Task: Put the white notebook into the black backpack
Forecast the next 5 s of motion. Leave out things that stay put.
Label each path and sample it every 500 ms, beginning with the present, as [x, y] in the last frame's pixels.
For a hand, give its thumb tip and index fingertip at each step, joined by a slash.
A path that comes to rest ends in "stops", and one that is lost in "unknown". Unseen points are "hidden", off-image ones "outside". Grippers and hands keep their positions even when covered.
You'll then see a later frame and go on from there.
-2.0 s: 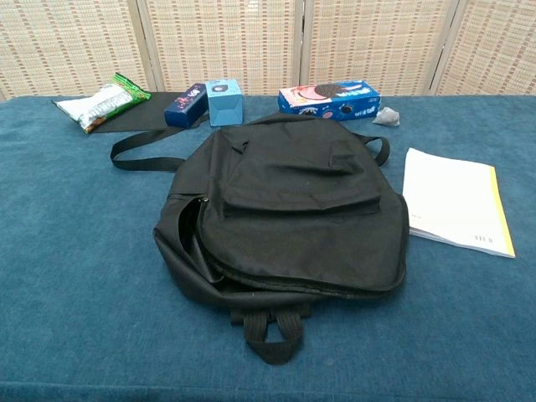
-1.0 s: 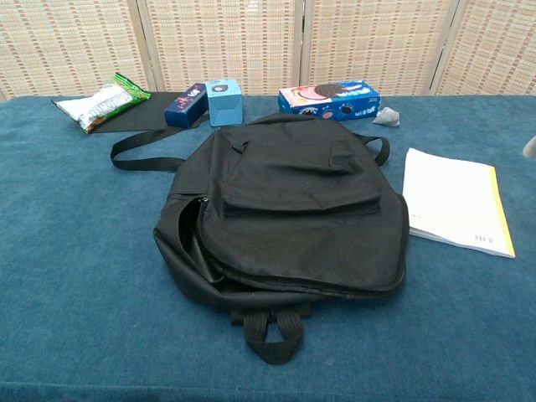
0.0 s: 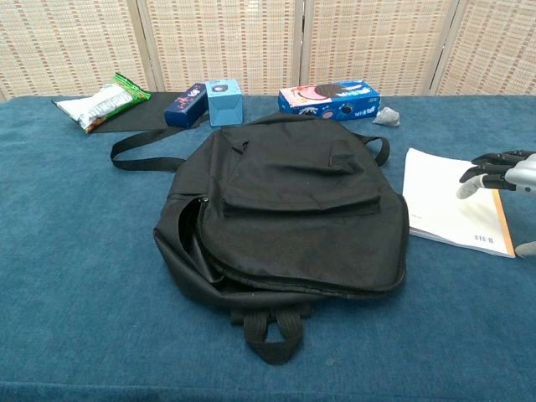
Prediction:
white notebook: [455, 201] [451, 201] [438, 191] [419, 178] [411, 173] [410, 171] [411, 167] [435, 151] [494, 64] [511, 35] [516, 43]
left hand: outside outside outside outside outside outside outside outside [0, 180]/[38, 96] [106, 220]/[177, 144] [177, 240]/[244, 177]
right hand: [516, 250]/[459, 196] [509, 251]/[453, 204] [490, 234]/[452, 209] [463, 202]/[442, 196] [449, 192]/[430, 182] [446, 199]/[430, 183] [456, 194]/[452, 184] [489, 142]/[487, 131] outside outside outside

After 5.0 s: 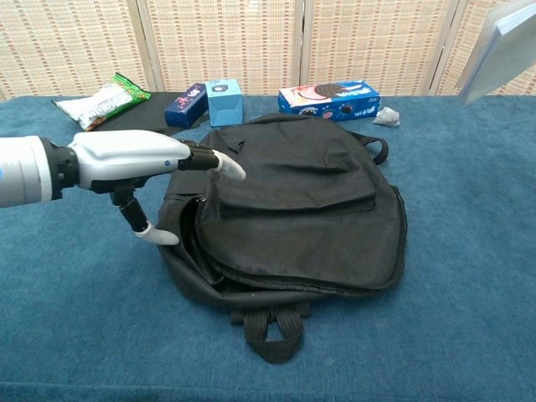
white notebook: [516, 43] [519, 45] [522, 51] [521, 53] [518, 48] [486, 18] [362, 3] [296, 23] [288, 88] [284, 176] [271, 203]
black backpack: [281, 215] [281, 215] [281, 215] [281, 215] [281, 214] [281, 203] [270, 193] [270, 190] [269, 188] [267, 186] [265, 185]
left hand: [177, 240]/[244, 177] [217, 245]/[284, 178] [227, 265]/[288, 206] [237, 250]/[271, 213] [238, 210]/[246, 203] [215, 143]/[213, 128] [201, 121]/[198, 106] [206, 116]/[201, 101] [202, 108]/[195, 92] [197, 102]/[190, 86] [196, 99]/[188, 83]
right hand: outside outside outside outside outside outside outside outside outside [346, 140]/[340, 125] [335, 185]/[329, 172]

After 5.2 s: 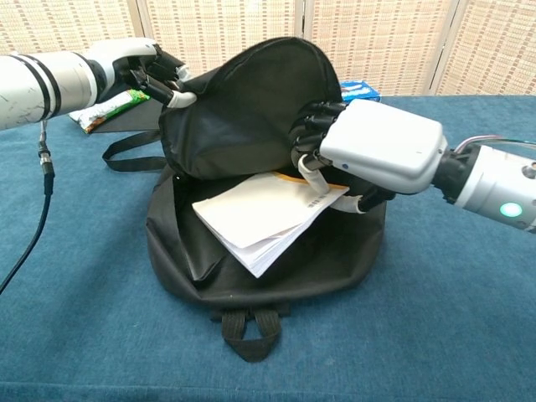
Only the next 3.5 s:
black backpack: [265, 184] [265, 183] [265, 180] [267, 183] [268, 201] [268, 212] stops
left hand: [195, 98]/[188, 82] [194, 99]/[187, 83] [195, 104]/[189, 87] [196, 115]/[194, 94] [185, 137]/[199, 97] [118, 123]/[136, 68] outside outside
right hand: [330, 203]/[324, 191] [323, 201]/[316, 190] [331, 200]/[310, 176] [389, 195]/[312, 118] outside outside outside outside

